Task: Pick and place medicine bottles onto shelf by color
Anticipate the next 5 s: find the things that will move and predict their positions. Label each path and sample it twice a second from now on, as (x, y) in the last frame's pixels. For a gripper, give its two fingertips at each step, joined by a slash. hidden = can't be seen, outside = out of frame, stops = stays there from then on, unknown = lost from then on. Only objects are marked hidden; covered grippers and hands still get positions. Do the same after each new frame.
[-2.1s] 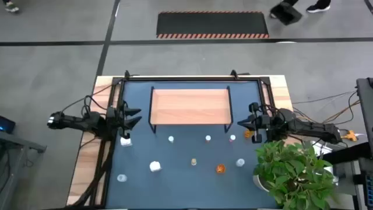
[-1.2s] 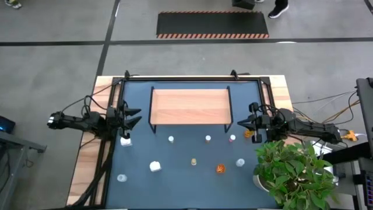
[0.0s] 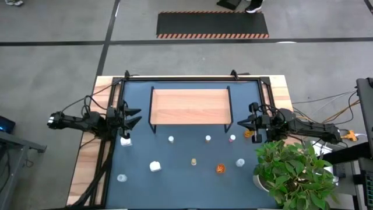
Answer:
robot's left gripper: (144, 112)/(145, 118) (144, 112)/(145, 118) (141, 109)/(141, 114) (136, 105)/(136, 110) (138, 104)/(138, 109) (158, 111)/(157, 117) (187, 139)/(187, 147) (197, 152)/(197, 163) (197, 153)/(196, 163) (194, 154)/(194, 164) (194, 158)/(194, 162)

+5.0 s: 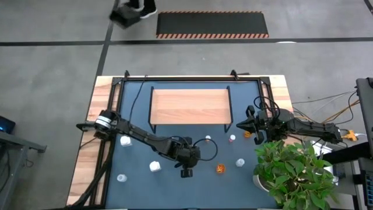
small beige bottle: hidden (196, 160) (203, 150) (210, 140) (200, 129) (193, 124) stops
robot's left gripper: (194, 158)/(194, 162) (197, 157)/(197, 160) (210, 152)/(209, 156) (208, 141)/(208, 145) (194, 128)/(195, 132) (186, 124)/(187, 128) (186, 125)/(187, 128) (185, 123)/(187, 127) (186, 122)/(187, 126) (186, 122)/(187, 126) (186, 121)/(188, 129)
robot's right gripper: (235, 127)/(235, 127) (235, 127)/(235, 127) (240, 124)/(240, 124) (245, 115)/(245, 115) (231, 109)/(231, 106) (215, 118)/(214, 109) (206, 121)/(203, 111) (200, 124)/(197, 113) (197, 126)/(193, 116) (197, 124)/(194, 118) (196, 124)/(194, 119)

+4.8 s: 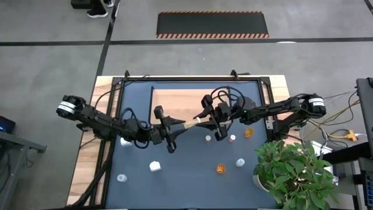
small beige bottle: (192, 123) (193, 122) (207, 112) (210, 114) stops
robot's left gripper: (186, 122)/(187, 127) (186, 119)/(189, 128) (184, 117)/(187, 126) (184, 117)/(187, 126) (184, 117)/(187, 126) (184, 117)/(187, 128) (184, 120)/(187, 130) (185, 128)/(187, 138) (172, 147)/(173, 157) (153, 158)/(155, 167) (153, 162)/(155, 171)
robot's right gripper: (196, 123)/(194, 119) (196, 121)/(195, 117) (208, 114)/(209, 110) (211, 118)/(212, 114) (211, 116)/(212, 110) (213, 114)/(214, 107) (212, 114)/(212, 113) (215, 120)/(215, 120) (220, 124)/(220, 124) stops

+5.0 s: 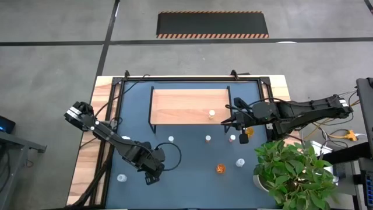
square white bottle: hidden hidden hidden (169, 174) (171, 149) (166, 122) (162, 114) (161, 114) (161, 114) hidden (161, 114)
robot's left gripper: (153, 162)/(155, 171) (153, 162)/(155, 171) (153, 162)/(154, 170) (157, 166)/(158, 173) (173, 147)/(173, 155) (162, 111)/(162, 118) (159, 109)/(159, 116) (160, 108)/(159, 117) (160, 106)/(159, 116) (172, 118)/(171, 130) (184, 149)/(181, 161)
robot's right gripper: (221, 124)/(221, 124) (221, 124)/(221, 124) (221, 124)/(221, 124) (221, 124)/(221, 124) (221, 124)/(221, 124) (221, 124)/(221, 124) (221, 124)/(221, 124) (221, 124)/(221, 124) (221, 124)/(221, 123) (218, 133)/(218, 133) (214, 141)/(214, 141)

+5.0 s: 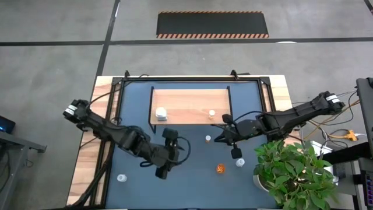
robot's left gripper: (184, 149)/(181, 161) (181, 136)/(179, 147) (179, 123)/(179, 135) (176, 160)/(175, 172) (171, 158)/(173, 168) (168, 151)/(171, 160) (136, 146)/(140, 156) (125, 173)/(131, 180) (119, 175)/(126, 183) (117, 174)/(123, 182) (118, 177)/(121, 181)
robot's right gripper: (214, 141)/(214, 141) (211, 139)/(211, 139) (207, 118)/(207, 118) (212, 146)/(212, 146) (214, 153)/(214, 153) stops

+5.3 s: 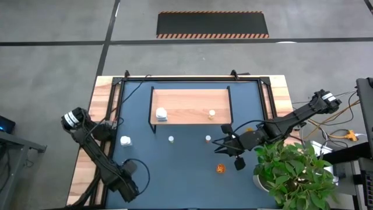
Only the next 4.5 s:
round white bottle: hidden hidden (183, 177) (187, 128) (184, 115) (184, 115) (186, 115) (189, 115) stops
robot's left gripper: (119, 179)/(122, 182) (146, 193)/(149, 197) (179, 172)/(181, 177) (185, 122)/(186, 127) (179, 110)/(180, 115) (178, 111)/(179, 118) (181, 116)/(182, 125) (186, 131)/(186, 141) (180, 124)/(181, 133) (167, 117)/(170, 126)
robot's right gripper: (215, 153)/(215, 152) (223, 151)/(223, 151) (224, 151)/(224, 151) (224, 151)/(224, 150) (224, 151)/(224, 150) (224, 151)/(224, 150) (224, 151)/(223, 151) (208, 140)/(208, 140) (197, 120)/(196, 120) (191, 114)/(189, 104)

